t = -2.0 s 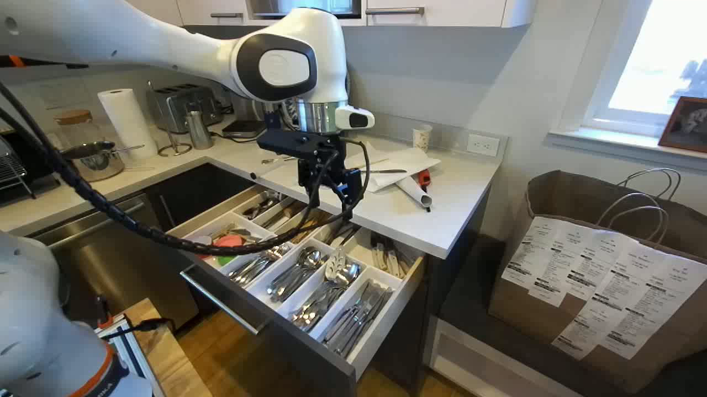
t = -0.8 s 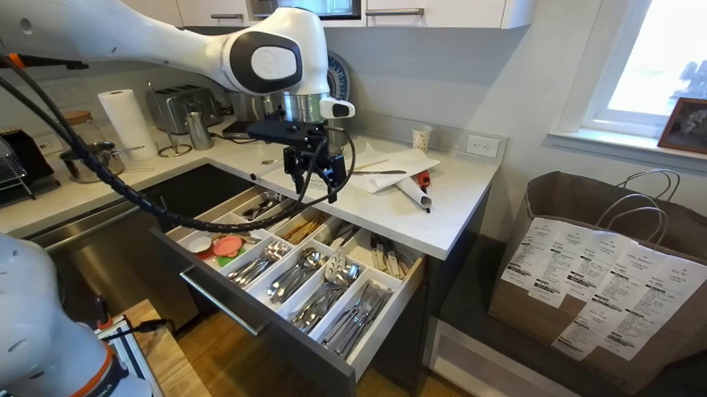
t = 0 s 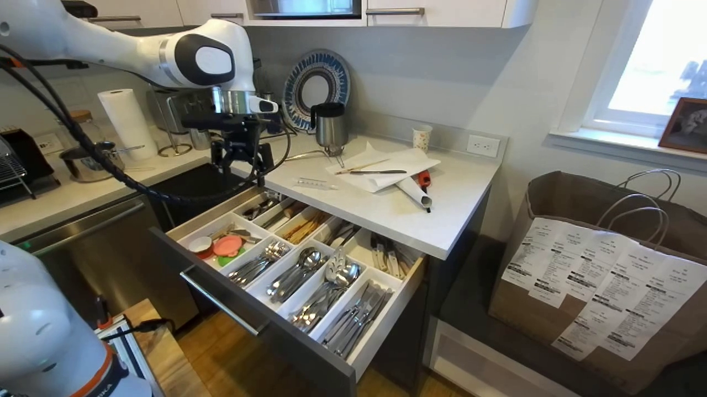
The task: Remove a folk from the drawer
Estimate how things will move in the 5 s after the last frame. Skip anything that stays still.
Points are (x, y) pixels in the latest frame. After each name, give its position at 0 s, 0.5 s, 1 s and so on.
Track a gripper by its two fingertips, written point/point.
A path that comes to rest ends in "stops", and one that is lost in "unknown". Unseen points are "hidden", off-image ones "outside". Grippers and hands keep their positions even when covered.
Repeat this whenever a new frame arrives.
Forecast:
gripper: (262, 186)/(231, 184) (261, 187)/(230, 184) (260, 205)/(230, 199) (251, 235)/(223, 227) (252, 240)/(225, 232) (260, 247)/(236, 238) (270, 256)/(248, 247) (264, 262)/(254, 258) stops

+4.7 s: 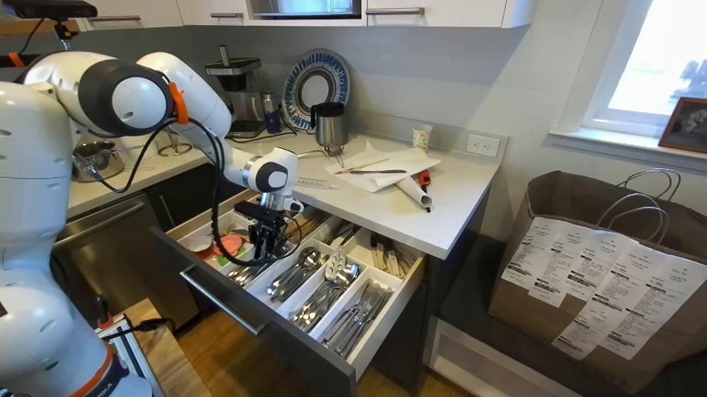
silver fork: (255, 265) (255, 265) (255, 265) (254, 266) (252, 262) (248, 250) (243, 239) (245, 226) (258, 196) (279, 174) (291, 170)
gripper: (267, 263)/(258, 259) (267, 263)/(260, 260) (268, 265)/(261, 261) (266, 264)/(264, 263) (265, 260)/(263, 259) (265, 248)/(263, 247) (259, 231)/(257, 231) (263, 223)/(261, 223) (270, 186)/(268, 185) (298, 170)/(296, 168) (308, 168)/(306, 167)

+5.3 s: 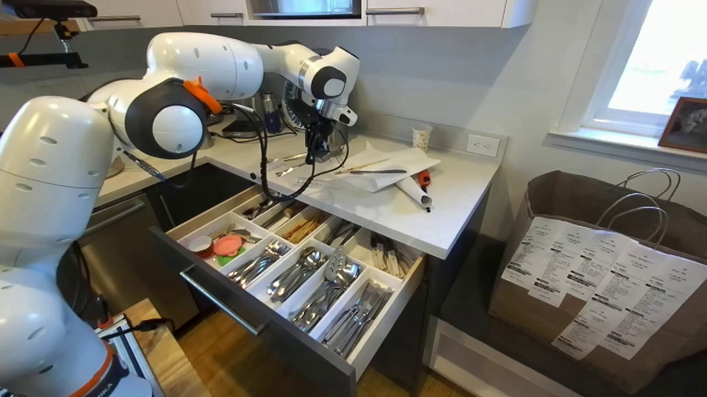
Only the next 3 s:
silver fork: (294, 168) (317, 160) (346, 162) (360, 165) (369, 168) stops
gripper: (310, 165)/(309, 164) (331, 161)/(331, 160) (358, 163)/(358, 162) (375, 169)/(375, 168) (374, 170)/(377, 163) (349, 168)/(354, 152) (333, 168)/(331, 153)

